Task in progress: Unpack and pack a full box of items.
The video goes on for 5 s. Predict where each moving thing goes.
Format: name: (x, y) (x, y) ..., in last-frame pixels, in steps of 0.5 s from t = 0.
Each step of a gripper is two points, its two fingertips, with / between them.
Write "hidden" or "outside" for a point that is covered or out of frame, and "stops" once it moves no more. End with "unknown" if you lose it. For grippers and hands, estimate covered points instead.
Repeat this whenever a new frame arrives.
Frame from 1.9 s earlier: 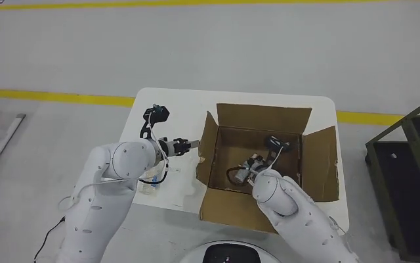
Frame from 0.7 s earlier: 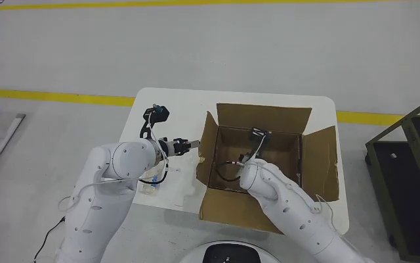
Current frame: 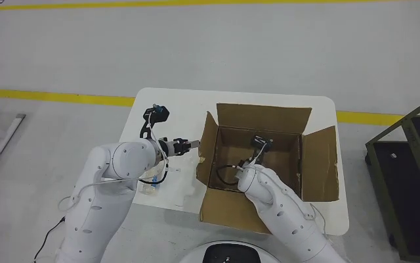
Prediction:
small spray bottle: (244, 171) hidden hidden (243, 168) (252, 157) (254, 156) (255, 154) (267, 145) (288, 133) (318, 157) (347, 180)
robot's right gripper: (242, 160)/(256, 167) (238, 162)/(251, 168) (236, 164)/(248, 171) (237, 163)/(247, 168) (242, 144)/(254, 147) (249, 155)/(261, 156) (250, 149)/(262, 148) (250, 147)/(262, 147) (282, 131)/(293, 131) (360, 134)/(372, 139) (339, 177)/(352, 178)

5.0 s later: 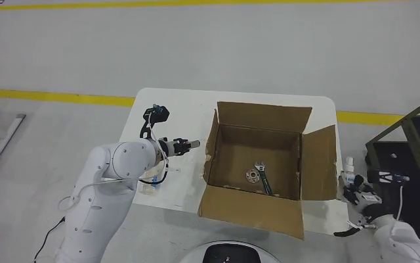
small spray bottle: (347, 180) (329, 201) (322, 206) (322, 206) (322, 206) (322, 206) hidden (322, 206) stops
robot's left gripper: (165, 146)/(201, 143) (165, 146)/(201, 143) (165, 146)/(201, 143) (165, 146)/(201, 143) (165, 146)/(201, 143) (165, 146)/(201, 143) (165, 146)/(201, 143) (157, 136)/(192, 131) (153, 131)/(190, 126) stops
robot's right gripper: (339, 177)/(352, 178) (318, 197)/(331, 197) (314, 201)/(326, 201) (312, 198)/(337, 199) (363, 155)/(382, 160) (310, 136)/(310, 136) (263, 164)/(264, 164) (261, 166)/(261, 166) (253, 165)/(253, 165) (254, 164)/(254, 164) (249, 170)/(261, 168)

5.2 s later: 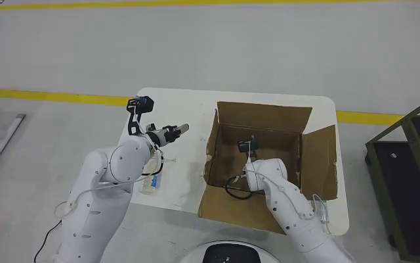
round metal flange: hidden hidden hidden hidden hidden hidden hidden (372, 111) (398, 150) (349, 185) (335, 200)
robot's right gripper: (248, 172)/(261, 170) (246, 175)/(261, 172) (245, 174)/(261, 171) (245, 174)/(259, 172) (249, 173)/(254, 172) (257, 145)/(263, 145) (275, 134)/(281, 135) (321, 105)/(327, 106) (397, 147)/(405, 151) (347, 185)/(355, 186) (334, 197)/(341, 197)

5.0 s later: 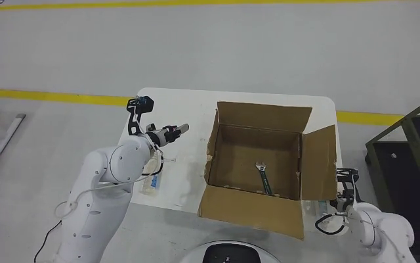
robot's right gripper: (334, 197)/(341, 197) (327, 199)/(344, 200) (369, 153)/(372, 154) (315, 125)/(315, 125) (269, 157)/(269, 157) (269, 160)/(269, 160) (264, 167)/(264, 167) (259, 170)/(273, 167) (258, 173)/(270, 171) (256, 174)/(267, 171) (257, 174)/(263, 173)

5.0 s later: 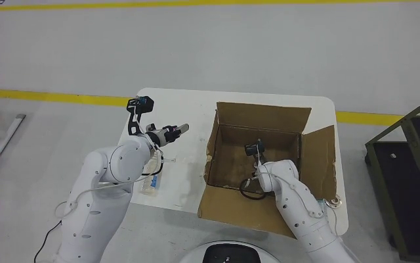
green-handled adjustable wrench: hidden hidden hidden (268, 139) (277, 132) (306, 126) (342, 146) (371, 162) hidden hidden (325, 176)
robot's right gripper: (257, 174)/(263, 173) (256, 168)/(258, 168) (257, 143)/(259, 143) (265, 132)/(267, 132) (264, 131)/(266, 131) (328, 98)/(331, 99) (392, 125)/(395, 126) (361, 157)/(363, 158) (329, 164)/(331, 164) (322, 164)/(331, 164) (333, 142)/(338, 142)

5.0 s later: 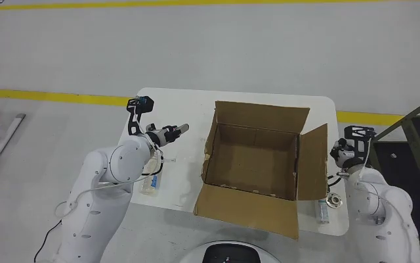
clear plastic water bottle: (152, 173) (152, 173) (152, 173) (152, 173) (152, 173) (152, 173) (152, 173) (152, 173) (152, 173) (151, 153) (150, 137)
robot's left gripper: (153, 131)/(190, 126) (153, 131)/(190, 126) (154, 136)/(189, 131) (148, 172)/(183, 171) (148, 173)/(182, 173) (133, 173)/(165, 181) (133, 172)/(164, 181) (135, 172)/(164, 181) (139, 173)/(161, 180) (143, 165)/(157, 169) (146, 133)/(161, 136)
robot's right gripper: (333, 142)/(338, 142) (339, 130)/(339, 130) (372, 113)/(373, 113) (369, 116)/(369, 116) stops

